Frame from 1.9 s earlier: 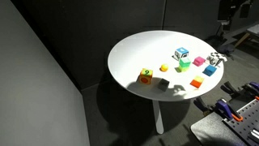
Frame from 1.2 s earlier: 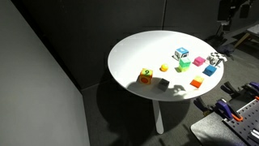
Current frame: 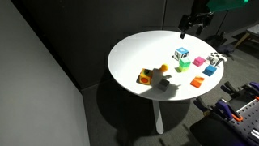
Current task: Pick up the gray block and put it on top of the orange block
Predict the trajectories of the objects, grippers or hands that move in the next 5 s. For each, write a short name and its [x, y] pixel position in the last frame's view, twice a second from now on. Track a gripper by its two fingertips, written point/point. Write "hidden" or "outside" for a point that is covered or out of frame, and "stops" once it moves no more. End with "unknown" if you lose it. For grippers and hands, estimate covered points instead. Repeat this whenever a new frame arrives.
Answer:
gripper: [197, 35]/[183, 38] [191, 39]/[179, 43] [189, 40]/[178, 45] [187, 42]/[177, 47] [180, 49]/[171, 54] [177, 58]/[169, 65] [172, 65]/[165, 72] [170, 70]/[164, 78] [172, 73]/[165, 81] [172, 74]/[165, 82] [173, 75]/[166, 83]

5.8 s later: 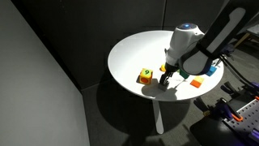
gray block: [163, 85] [163, 85] [163, 85] [164, 85] [166, 81] [170, 73] [175, 68] [181, 67] [187, 67] [193, 69] [197, 69]
gripper: [170, 77]/[163, 84] [168, 78]/[161, 86] [168, 80]/[161, 87] [166, 82]/[162, 87] [169, 78]/[165, 82] [173, 71]/[169, 75] [178, 65]/[173, 69] [184, 62]/[179, 66] [191, 64]/[186, 68] [198, 66]/[193, 70] [201, 66]/[197, 70]

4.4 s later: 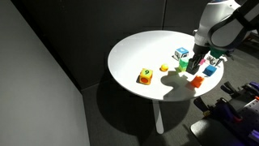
gray block: [193, 69] [197, 69] [198, 71] [199, 73] [200, 75] [200, 76] stops
gripper: [196, 66]/[191, 70] [201, 66]/[196, 70] [202, 68]/[198, 72] [205, 71]/[200, 75] [206, 72]/[201, 76] [204, 74]/[199, 78] [205, 74]/[198, 79] [205, 72]/[197, 78] [203, 67]/[194, 74] [193, 59]/[185, 66] [185, 53]/[175, 59]

